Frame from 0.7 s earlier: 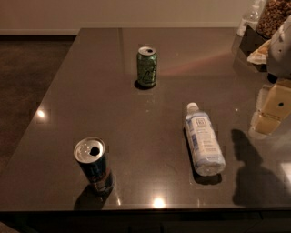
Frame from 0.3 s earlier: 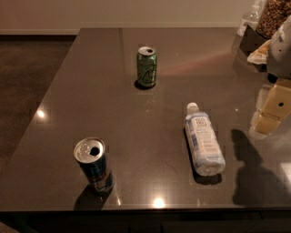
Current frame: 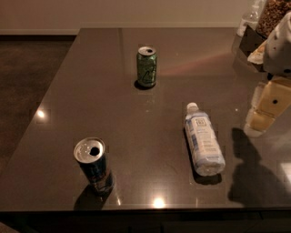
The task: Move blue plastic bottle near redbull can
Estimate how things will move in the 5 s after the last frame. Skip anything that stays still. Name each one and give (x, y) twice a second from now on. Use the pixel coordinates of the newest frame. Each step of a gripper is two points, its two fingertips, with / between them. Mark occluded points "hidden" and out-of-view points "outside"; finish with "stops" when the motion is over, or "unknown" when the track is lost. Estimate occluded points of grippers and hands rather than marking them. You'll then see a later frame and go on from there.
clear plastic bottle with blue and white label: (203, 142) (203, 142) (203, 142) (203, 142) (203, 142) (203, 142) (203, 142) (197, 135) (190, 129) (170, 128) (148, 137)
robot gripper: (251, 133)/(250, 60) (221, 128)/(243, 71) (203, 129)/(243, 83) (192, 132)/(247, 96) (181, 136)/(251, 109) (183, 142)/(248, 122) (186, 148)/(245, 134) (184, 145)/(226, 131) (183, 141)/(207, 128) (165, 142)/(185, 126) (146, 151)/(161, 131)

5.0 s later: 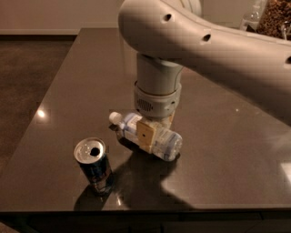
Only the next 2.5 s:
clear plastic bottle with blue and white label: (148, 137) (138, 141) (130, 142) (129, 143) (129, 144) (129, 146)
robot gripper: (146, 151)/(161, 131) (139, 155)/(151, 133) (134, 157)/(145, 135) (133, 158)/(143, 136) (130, 165)/(145, 128) (128, 172)/(146, 119)

